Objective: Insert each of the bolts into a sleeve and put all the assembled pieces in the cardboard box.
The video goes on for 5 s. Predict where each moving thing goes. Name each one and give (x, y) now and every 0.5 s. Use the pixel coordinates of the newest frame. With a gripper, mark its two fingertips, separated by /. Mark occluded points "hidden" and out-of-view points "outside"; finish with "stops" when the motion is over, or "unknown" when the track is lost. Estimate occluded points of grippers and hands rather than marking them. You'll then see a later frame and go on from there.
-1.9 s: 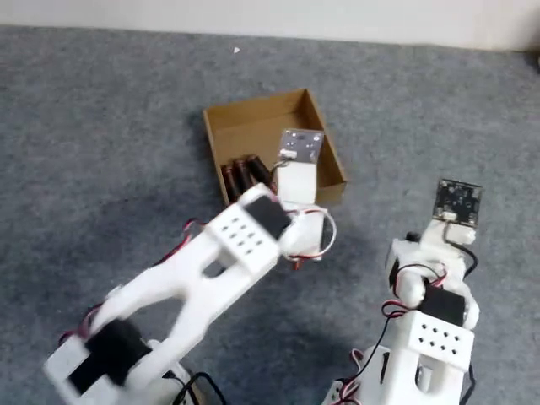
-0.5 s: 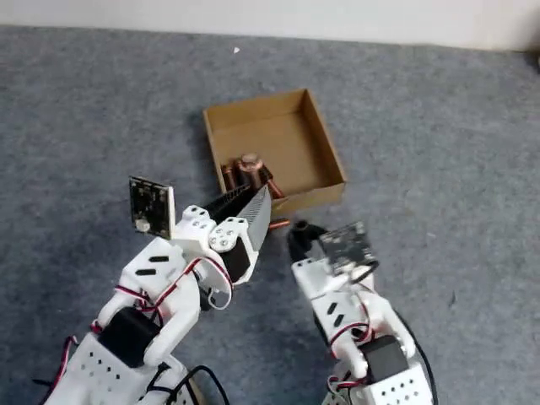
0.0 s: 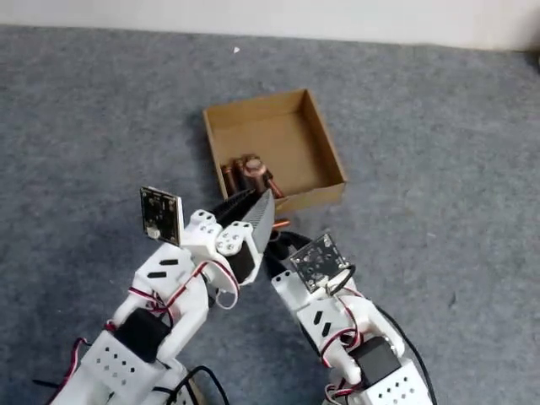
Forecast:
copper bolt: (257, 182) (269, 194) (271, 197) (279, 214) (286, 228) (297, 227) (317, 224) (321, 216) (295, 155) (283, 165) (278, 170)
black sleeve: (275, 243) (279, 239) (281, 236) (283, 233) (286, 231) (297, 230) (317, 227) (321, 219) (295, 155) hidden hidden
left gripper: (255, 189)/(271, 190) (263, 196)/(278, 197) (265, 198)/(280, 199) (270, 210)/(293, 215) (271, 220)/(299, 230) (224, 221)/(255, 224) (141, 213)/(154, 219) (105, 216)/(116, 220) (105, 215)/(116, 219) (105, 215)/(116, 219) (89, 219)/(98, 223)
right gripper: (266, 245)/(284, 235) (271, 240)/(287, 229) (273, 235)/(289, 224) (275, 231)/(292, 222) (278, 229)/(297, 220) (286, 224)/(309, 217) (305, 221)/(328, 216) (308, 213)/(332, 208) (282, 154)/(305, 149) (271, 165)/(291, 160) (248, 194)/(268, 187)

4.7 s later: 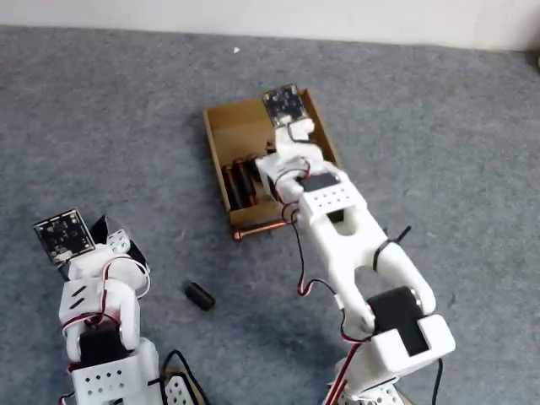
black sleeve: (199, 296) hidden hidden hidden hidden hidden (309, 216) (354, 208) (391, 202) stops
left gripper: (105, 215)/(116, 219) (77, 222)/(87, 225) (49, 229)/(58, 230) (32, 234)/(40, 234) (32, 234)/(40, 234) (46, 232)/(55, 233) (122, 224)/(132, 227) (185, 230)/(191, 235) (222, 228)/(227, 231) (224, 223)/(229, 227) (223, 219)/(234, 221)
right gripper: (267, 170)/(286, 165) (236, 210)/(255, 202) (206, 250)/(224, 239) (187, 286)/(206, 273) (190, 301)/(205, 287) (207, 290)/(221, 278) (283, 235)/(303, 228) (341, 211)/(364, 213) (377, 201)/(399, 212) stops

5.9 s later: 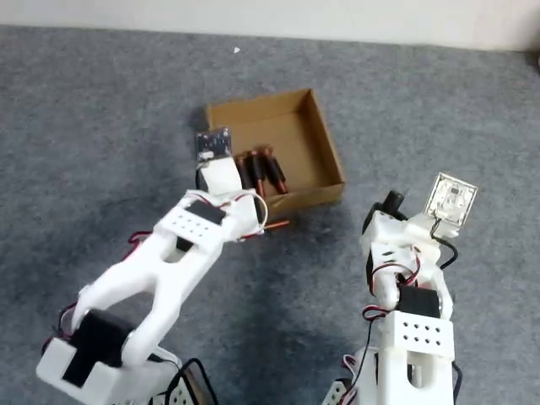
copper bolt: (275, 170) (275, 168) (275, 167) (273, 167) (272, 167) (271, 167) (271, 167) (272, 165) (273, 160) (273, 155) (273, 154)
black sleeve: (275, 170) (275, 169) (275, 168) (273, 168) (272, 167) (271, 167) (271, 167) (272, 165) (273, 160) (273, 156) (273, 155)
copper bolt: (261, 229) (261, 229) (261, 229) (250, 222) (239, 216) (233, 212) (233, 212) (233, 212) (233, 207) stops
cardboard box: (275, 153) (275, 152) (275, 151) (274, 151) (272, 150) (272, 150) (272, 150) (273, 149) (273, 145) (274, 141) (274, 139)
copper bolt with black sleeve: hidden hidden hidden hidden hidden (224, 173) hidden hidden hidden (229, 155) (228, 153)
copper bolt with black sleeve: (245, 178) (244, 176) (243, 175) (241, 173) (240, 171) (239, 170) (239, 170) (240, 169) (241, 161) (241, 155) (242, 153)
copper bolt with black sleeve: (257, 174) (257, 173) (256, 171) (255, 170) (254, 168) (253, 167) (253, 167) (254, 165) (255, 159) (256, 153) (256, 152)
left gripper: (222, 211)/(245, 210) (221, 209)/(248, 207) (221, 208)/(251, 203) (204, 211)/(233, 208) (186, 215)/(214, 212) (175, 224)/(202, 215) (205, 230)/(229, 217) (208, 229)/(232, 219) (208, 220)/(231, 210) (207, 213)/(230, 203) (207, 214)/(228, 204)

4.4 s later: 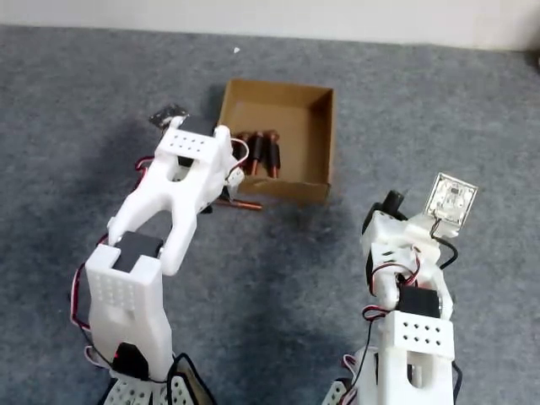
copper bolt: (234, 202) (234, 205) (234, 207) (230, 213) (220, 225) (208, 210) (197, 199) (201, 208) (229, 188) (264, 203) (266, 208)
black sleeve: (391, 205) (391, 205) (391, 205) (391, 205) (391, 205) (381, 207) (338, 219) (295, 231) (266, 246) (268, 245) (277, 239)
left gripper: (208, 213)/(230, 203) (207, 214)/(229, 204) (206, 215)/(227, 204) (204, 217)/(222, 207) (198, 221)/(211, 213) (188, 200)/(201, 194) (180, 180)/(196, 178) (192, 187)/(208, 189) (219, 163)/(239, 162) (256, 176)/(277, 179) (256, 181)/(277, 183)
right gripper: (377, 203)/(399, 214) (377, 203)/(399, 214) (377, 203)/(399, 214) (377, 203)/(399, 214) (377, 203)/(399, 214) (368, 208)/(390, 216) (326, 224)/(348, 222) (285, 237)/(305, 230) (256, 255)/(274, 244) (258, 253)/(276, 243) (267, 247)/(287, 238)

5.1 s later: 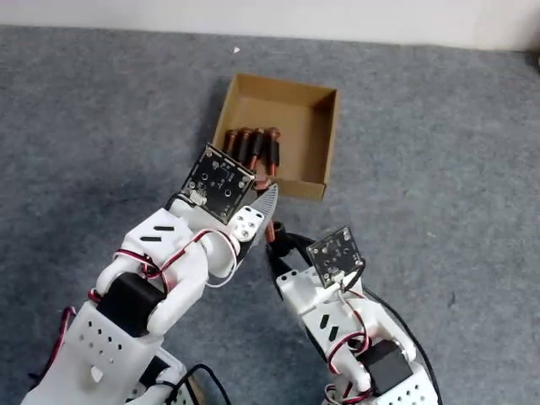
copper bolt: (266, 208) (270, 202) (262, 201) (269, 212) (280, 220) (294, 226) (305, 231) (305, 228) (302, 196) (291, 155) (295, 174)
black sleeve: (279, 238) (274, 245) (273, 244) (274, 244) (283, 241) (295, 236) (305, 232) (305, 229) (302, 197) (291, 154) (293, 170)
left gripper: (256, 182)/(277, 184) (258, 173)/(279, 175) (251, 177)/(271, 177) (257, 187)/(278, 188) (242, 193)/(259, 194) (213, 194)/(224, 196) (188, 200)/(195, 202) (176, 223)/(184, 226) (170, 235)/(178, 237) stops
right gripper: (268, 246)/(289, 237) (263, 250)/(283, 240) (262, 251)/(283, 241) (264, 251)/(284, 241) (271, 247)/(292, 238) (284, 240)/(305, 233) (294, 235)/(316, 228) (294, 234)/(316, 227) (290, 203)/(312, 197) (281, 161)/(301, 154) (282, 169)/(301, 165)

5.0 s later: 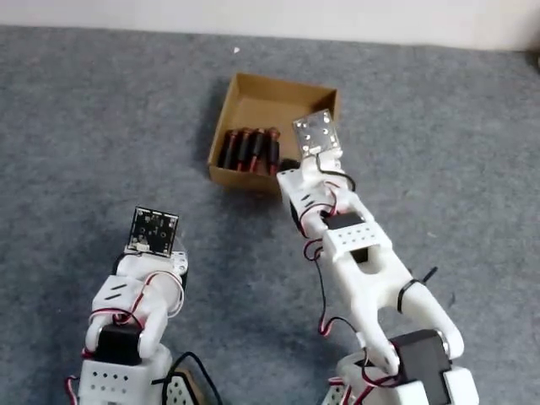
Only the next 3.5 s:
left gripper: (170, 235)/(178, 237) (170, 235)/(178, 237) (170, 235)/(178, 237) (170, 237)/(178, 240) (165, 271)/(174, 273) (164, 284)/(172, 287) stops
right gripper: (282, 169)/(301, 165) (293, 176)/(307, 172) (305, 183)/(313, 179) (329, 197)/(337, 197) (325, 253)/(334, 252) (327, 287)/(336, 286) stops

